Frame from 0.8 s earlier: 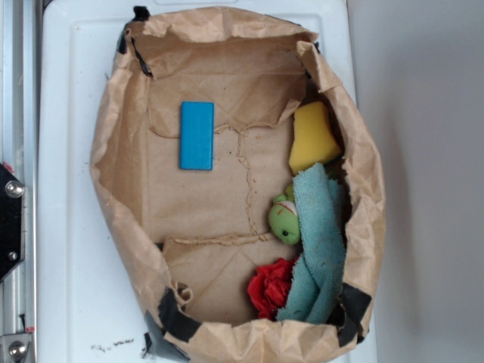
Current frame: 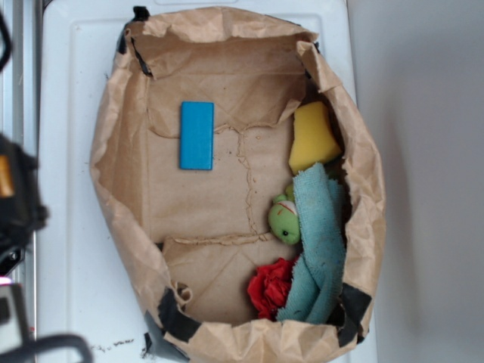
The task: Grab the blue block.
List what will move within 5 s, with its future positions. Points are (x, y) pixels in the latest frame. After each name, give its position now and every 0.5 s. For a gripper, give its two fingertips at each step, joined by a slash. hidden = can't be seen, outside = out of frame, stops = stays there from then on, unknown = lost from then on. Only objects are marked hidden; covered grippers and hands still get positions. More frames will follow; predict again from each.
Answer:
black robot gripper: outside (163, 185)/(212, 238) (174, 164)/(229, 207) (188, 137)/(251, 167) (197, 119)/(265, 143) (182, 125)/(240, 145) (184, 127)/(236, 142) (178, 134)/(228, 147) (172, 141)/(221, 151) stops

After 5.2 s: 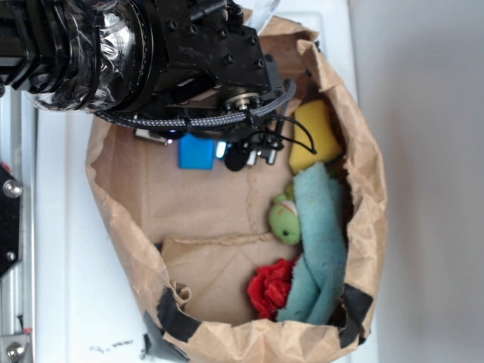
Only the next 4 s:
blue rectangular block: (197, 135) (197, 135) (197, 136) (206, 137) (215, 137) hidden hidden (200, 145) (200, 144)
black robot gripper: (171, 138)/(220, 148) (172, 138)/(221, 149) (179, 144)/(228, 154) (187, 146)/(231, 155) (197, 148)/(231, 154) (169, 141)/(199, 155) (150, 156)/(181, 180) (172, 136)/(202, 173) (189, 121)/(208, 166)

